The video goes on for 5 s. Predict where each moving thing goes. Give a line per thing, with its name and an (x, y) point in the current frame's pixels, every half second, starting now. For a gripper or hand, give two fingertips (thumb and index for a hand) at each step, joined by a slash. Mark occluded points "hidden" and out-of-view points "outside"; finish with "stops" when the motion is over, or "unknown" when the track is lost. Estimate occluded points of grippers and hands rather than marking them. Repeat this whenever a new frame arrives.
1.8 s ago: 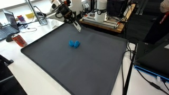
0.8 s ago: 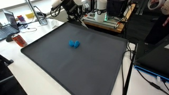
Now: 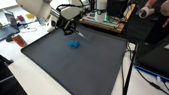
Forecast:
white dough scraper: (80, 34) (77, 36) (74, 33) (70, 31) (70, 27) (75, 24) (78, 22) (79, 24) (77, 27) (73, 30) (72, 31)
operator's hand: (147, 9)/(142, 12) (147, 6)/(143, 8) outside outside outside outside outside outside outside outside outside
gripper: (78, 33)/(78, 33) (75, 35)/(76, 35) (72, 33)/(73, 32) (68, 30)/(69, 29) (69, 26)/(70, 26) (75, 22)/(76, 22) (76, 21)/(77, 21) (77, 23)/(78, 23) (75, 26)/(75, 26) (71, 30)/(71, 30) (71, 30)/(70, 30)

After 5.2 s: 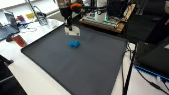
white dough scraper: (72, 31) (73, 35) (73, 38) (72, 39) (72, 39) (72, 40) (72, 40) (72, 41) (73, 41) (73, 42) (74, 42)
gripper: (71, 30)/(71, 30) (72, 34)/(72, 34) (72, 37)/(72, 37) (71, 37)/(71, 37) (70, 38)/(70, 38) (70, 38)/(70, 39) (70, 39)/(70, 40) (70, 39)/(70, 40) (71, 40)/(71, 40) (72, 40)/(72, 41) (72, 41)/(72, 41)

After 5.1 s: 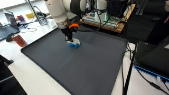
white dough scraper: (74, 42) (74, 42) (73, 42) (72, 41) (70, 39) (68, 36) (69, 33) (72, 32) (76, 34) (75, 35) (74, 32)
gripper: (72, 41)/(72, 41) (72, 41)/(72, 41) (72, 41)/(72, 41) (72, 41)/(72, 41) (69, 39)/(69, 39) (67, 35)/(67, 35) (67, 32)/(67, 32) (71, 32)/(71, 32) (74, 33)/(74, 33) (74, 34)/(73, 34) (72, 30)/(71, 30)

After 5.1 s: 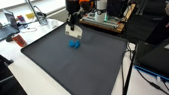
white dough scraper: (74, 32) (73, 37) (73, 42) (72, 45) hidden hidden hidden hidden hidden hidden (69, 43)
gripper: (72, 30)/(72, 30) (72, 34)/(72, 35) (71, 41)/(71, 42) (70, 43)/(70, 44) (70, 45)/(70, 46) (68, 42)/(68, 43) (68, 39)/(67, 40) (67, 38)/(67, 38) (67, 37)/(67, 37) (66, 37)/(66, 38) (67, 40)/(67, 40)

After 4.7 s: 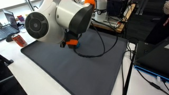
white dough scraper: hidden (69, 43) (69, 41) (70, 40) (73, 38) (75, 37) (76, 36) (74, 37) (71, 39) (70, 40) (68, 39)
gripper: (66, 39)/(66, 39) (67, 39)/(67, 40) (67, 39)/(67, 40) (68, 39)/(68, 40) (73, 37)/(73, 38) (75, 35)/(75, 36) (75, 36)/(75, 36) (73, 37)/(72, 37) (70, 38)/(70, 38) (69, 38)/(69, 38) (67, 38)/(67, 38)

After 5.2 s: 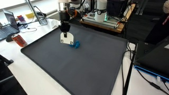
white dough scraper: (67, 39) (65, 38) (66, 35) (66, 33) (66, 30) (68, 27) (70, 25) (72, 23) (73, 23) (73, 25) (72, 30)
gripper: (66, 37)/(66, 37) (65, 37)/(64, 37) (64, 35)/(63, 35) (64, 33)/(64, 33) (65, 30)/(65, 30) (67, 27)/(67, 27) (70, 23)/(70, 23) (71, 21)/(71, 22) (72, 22)/(72, 22) (72, 24)/(72, 24) (71, 29)/(71, 29)

